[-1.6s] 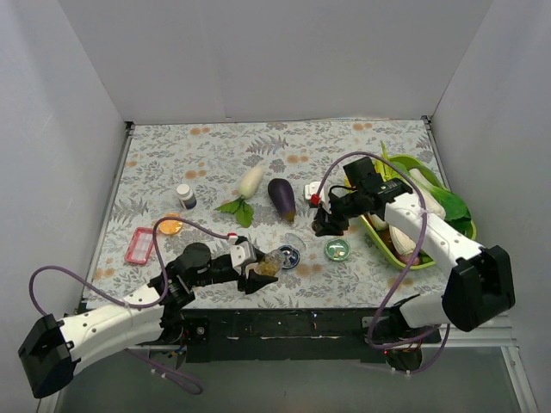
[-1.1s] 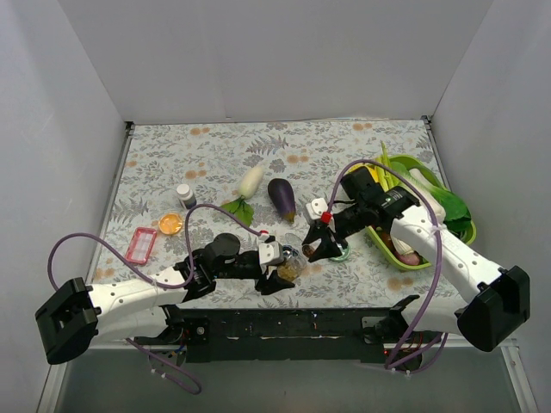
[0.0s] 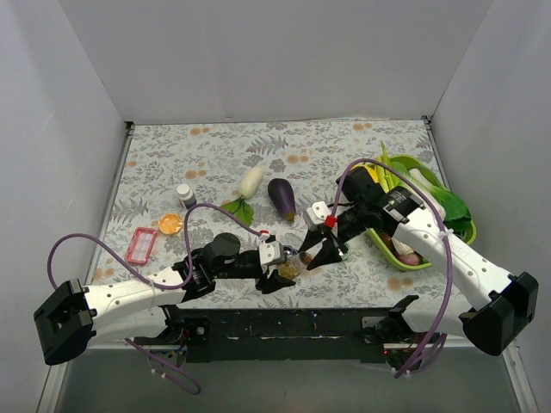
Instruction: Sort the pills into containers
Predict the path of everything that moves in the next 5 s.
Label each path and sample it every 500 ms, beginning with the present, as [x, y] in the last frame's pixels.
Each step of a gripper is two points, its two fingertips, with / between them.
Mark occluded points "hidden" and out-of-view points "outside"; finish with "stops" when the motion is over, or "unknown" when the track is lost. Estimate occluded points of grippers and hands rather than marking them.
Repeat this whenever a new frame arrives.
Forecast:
clear bottle of yellow pills: [292, 266] [290, 263] [287, 260] [285, 255] [286, 247] [287, 255] [288, 263] [288, 265] [288, 240] [287, 253] [288, 272]
small gold bottle cap: [305, 257] [301, 254] [297, 251] [294, 245] [296, 233] [296, 243] [297, 253] [295, 256] hidden [292, 246] [295, 265]
robot's left gripper: [293, 265]/[296, 282] [294, 264]/[297, 281] [293, 268]/[297, 283] [280, 254]/[289, 267] [287, 243]/[295, 258] [285, 262]/[290, 278] [288, 270]/[291, 287] [286, 265]/[291, 281] [282, 240]/[292, 252] [285, 254]/[292, 269] [289, 277]/[291, 293]
robot's right gripper: [305, 267]/[298, 253] [302, 265]/[295, 251] [298, 267]/[292, 254] [289, 253]/[290, 242] [295, 245]/[295, 225] [314, 265]/[298, 234] [306, 281]/[287, 257] [295, 268]/[288, 255] [289, 242]/[292, 231] [308, 254]/[297, 226] [307, 281]/[286, 255]

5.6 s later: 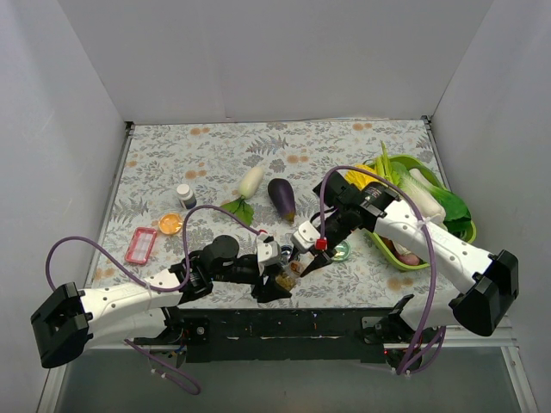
clear bottle of yellow pills: [289, 274] [281, 257] [275, 252] [275, 261] [282, 264] [277, 246] [281, 229] [290, 253] [294, 261] [293, 258] [287, 239]
small gold bottle cap: [296, 267] [285, 247] [278, 241] [277, 253] [288, 258] hidden [285, 218] [295, 245] [299, 253] [298, 250] [291, 229]
robot's left gripper: [290, 278]/[292, 294] [278, 255]/[287, 268] [270, 238]/[281, 250] [279, 266]/[285, 281] [286, 271]/[290, 287] [275, 241]/[285, 254] [281, 228]/[293, 240] [292, 254]/[298, 270] [297, 263]/[300, 280] [296, 262]/[299, 279] [283, 237]/[294, 249]
robot's right gripper: [298, 276]/[288, 263] [283, 255]/[281, 243] [292, 245]/[286, 221] [299, 275]/[277, 247] [289, 274]/[278, 261] [277, 244]/[275, 232] [286, 232]/[287, 211] [310, 257]/[293, 225] [307, 274]/[288, 250] [299, 264]/[291, 250] [284, 239]/[285, 228]

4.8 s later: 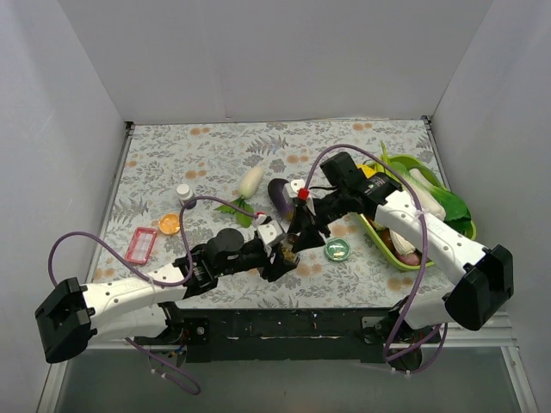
clear bottle of yellow pills: [289, 249] [284, 226] [285, 253] [287, 269] [282, 261] [277, 243] [279, 240] [286, 264] [288, 268] [282, 255] [284, 241]
small gold bottle cap: [293, 238] [288, 215] [289, 243] [291, 260] [285, 253] [280, 234] [283, 231] [290, 257] [292, 260] [284, 246] [285, 233]
robot's left gripper: [289, 248]/[297, 262] [282, 226]/[295, 236] [286, 252]/[292, 267] [291, 274]/[293, 291] [288, 270]/[291, 286] [272, 236]/[284, 247] [281, 241]/[290, 255] [288, 268]/[291, 285] [290, 273]/[292, 289] [284, 253]/[291, 267] [285, 238]/[294, 250]
robot's right gripper: [290, 251]/[286, 238] [284, 234]/[288, 215] [311, 260]/[295, 229] [301, 281]/[281, 259] [290, 270]/[280, 257] [272, 233]/[274, 223] [284, 237]/[282, 210] [305, 279]/[283, 251] [293, 272]/[282, 258] [281, 251]/[278, 238] [281, 244]/[280, 221]

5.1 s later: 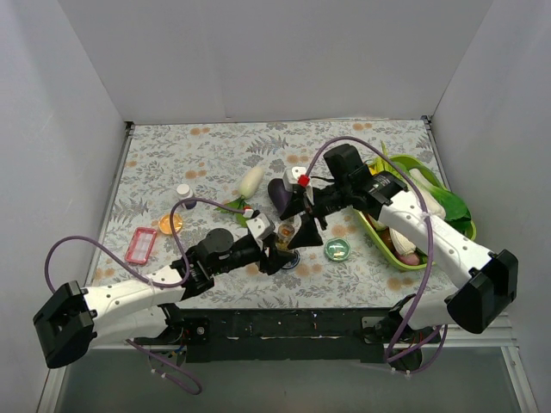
clear bottle of yellow pills: [284, 237] [284, 240] [283, 243] [282, 245] [282, 242] [282, 238] [283, 239] [283, 239] [292, 234] [310, 220] [327, 212]
small gold bottle cap: [286, 230] [285, 232] [283, 234] [282, 236] [282, 233] [282, 230] [282, 229] [282, 229] [292, 222] [311, 208] [325, 201]
robot's left gripper: [287, 241]/[296, 254] [291, 255]/[296, 271] [290, 256]/[295, 272] [284, 246]/[292, 259] [286, 241]/[294, 255] [286, 241]/[294, 254] [287, 242]/[295, 255] [287, 242]/[295, 254] [280, 234]/[296, 259] [259, 235]/[282, 252] [246, 249]/[272, 254]
robot's right gripper: [287, 247]/[280, 220] [292, 262]/[279, 244] [287, 258]/[279, 245] [278, 245]/[276, 232] [278, 248]/[276, 231] [280, 246]/[277, 230] [281, 242]/[279, 229] [280, 239]/[278, 228] [284, 234]/[283, 223] [313, 211]/[317, 201] [320, 207]/[327, 197]

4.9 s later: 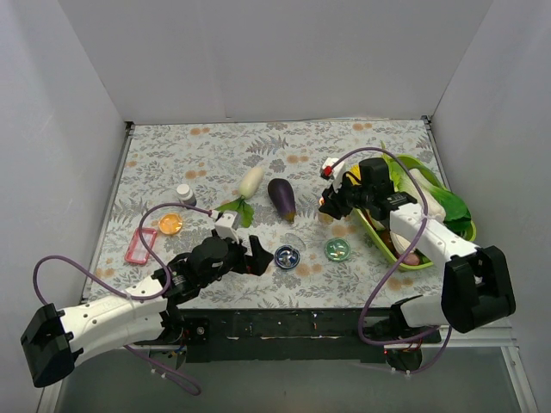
small gold bottle cap: [325, 201] [329, 200] [337, 204] hidden hidden hidden hidden hidden hidden hidden hidden
robot's left gripper: [247, 248]/[273, 254] [245, 251]/[270, 252] [246, 262]/[269, 258] [263, 269]/[275, 267] [273, 265]/[280, 264] [277, 263]/[282, 262] stops
robot's right gripper: [320, 208]/[326, 198] [324, 206]/[331, 197] [322, 209]/[332, 193] [309, 228]/[310, 226] [302, 238]/[302, 237] [299, 245]/[299, 244] [298, 245]/[299, 244] [305, 240]/[306, 239] [305, 250]/[305, 249] [299, 253]/[299, 252] [297, 259]/[297, 258]

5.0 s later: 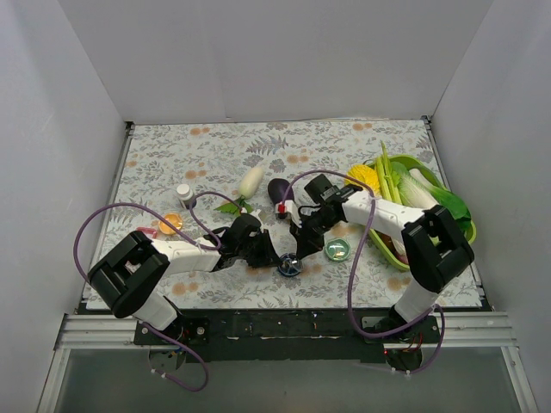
round blue pill container with clear lid: [289, 265] [291, 265] [293, 264] [294, 264] [294, 264] [294, 264] [297, 262] [309, 254] [322, 246] [335, 237] [345, 232]
round green pill container: [337, 250] [337, 250] [337, 250] [337, 250] [337, 250] [337, 250] [339, 249] [345, 248] [350, 247] [357, 247] [362, 249]
robot's left gripper: [279, 263]/[281, 262] [278, 261]/[283, 260] [275, 260]/[281, 258] [266, 262]/[274, 260] [257, 260]/[266, 257] [247, 256]/[263, 252] [223, 246]/[242, 241] [199, 234]/[219, 227] [199, 234]/[219, 228] [203, 233]/[223, 227] [212, 234]/[235, 228]
robot's right gripper: [297, 258]/[297, 257] [296, 261]/[296, 261] [293, 258]/[293, 258] [291, 260]/[291, 259] [290, 264]/[290, 264] [288, 267]/[288, 264] [286, 287]/[282, 274] [293, 276]/[289, 264] [309, 255]/[306, 245] [323, 245]/[320, 235] [333, 241]/[331, 229]

